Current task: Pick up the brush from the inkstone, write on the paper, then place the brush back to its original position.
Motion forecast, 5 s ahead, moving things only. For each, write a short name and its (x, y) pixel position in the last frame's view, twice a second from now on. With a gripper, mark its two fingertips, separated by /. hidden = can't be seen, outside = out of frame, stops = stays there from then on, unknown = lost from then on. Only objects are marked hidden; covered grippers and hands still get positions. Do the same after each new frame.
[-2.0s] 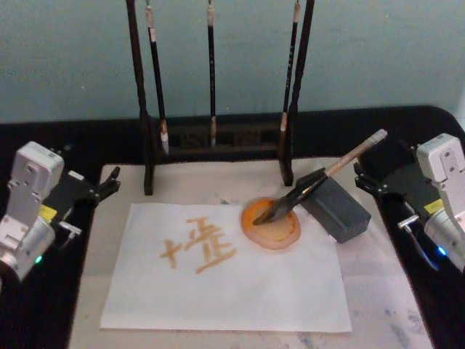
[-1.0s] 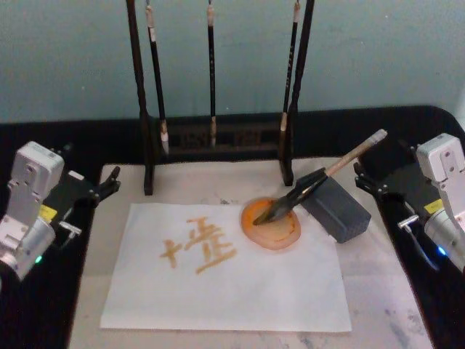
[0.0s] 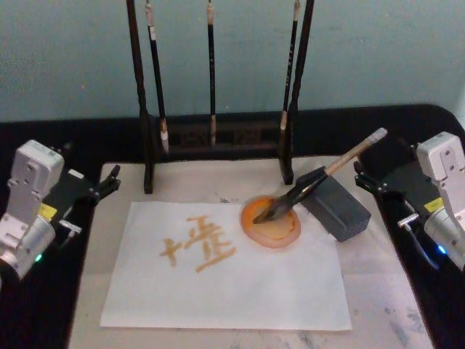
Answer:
large calligraphy brush: (318, 179) (318, 179) (318, 179) (318, 179) (318, 179) (318, 179) (318, 178) (318, 178) (318, 176) (319, 171) (316, 152)
robot's right gripper: (356, 162)/(398, 138) (356, 155)/(399, 134) (373, 158)/(409, 155) (378, 151)/(402, 164) (363, 141)/(385, 157) (348, 131)/(369, 148) (346, 129)/(366, 146) (350, 132)/(362, 143) (355, 137)/(359, 140) (357, 133)/(360, 136) (353, 113)/(356, 116)

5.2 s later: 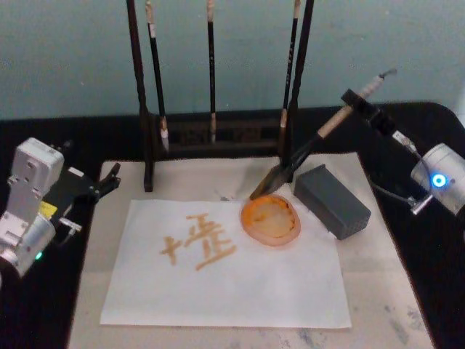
large calligraphy brush: (315, 140) (285, 124) (256, 162) (256, 174) (256, 187) (256, 199) (254, 194) (249, 190) (238, 193) (226, 196) (237, 180)
robot's right gripper: (349, 94)/(353, 97) (307, 71)/(312, 70) (264, 115)/(269, 110) (238, 156)/(243, 150) (246, 162)/(251, 157) (260, 152)/(266, 147) (267, 141)/(273, 136) (253, 140)/(258, 135) (235, 144)/(240, 138) (222, 155)/(228, 148) (231, 142)/(237, 135)

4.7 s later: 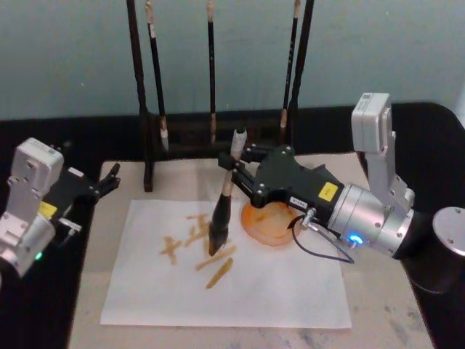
large calligraphy brush: (227, 193) (243, 172) (276, 148) (313, 149) (320, 155) (318, 164) (315, 169) (312, 174) (310, 179) (310, 179) (306, 181)
robot's right gripper: (222, 154)/(227, 147) (240, 133)/(246, 127) (283, 101)/(290, 97) (335, 94)/(340, 95) (352, 105)/(355, 109) (354, 119)/(356, 124) (354, 134)/(356, 139) (350, 140)/(352, 145) (345, 141)/(347, 147) stops

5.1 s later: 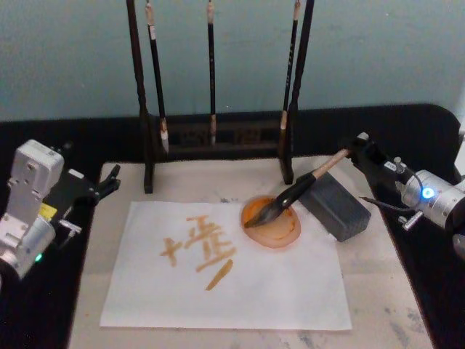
robot's right gripper: (345, 140)/(348, 147) (341, 133)/(350, 153) (340, 130)/(352, 157) (340, 129)/(352, 156) (355, 134)/(372, 157) (356, 135)/(398, 132) (334, 153)/(378, 142) (330, 159)/(374, 148) stops

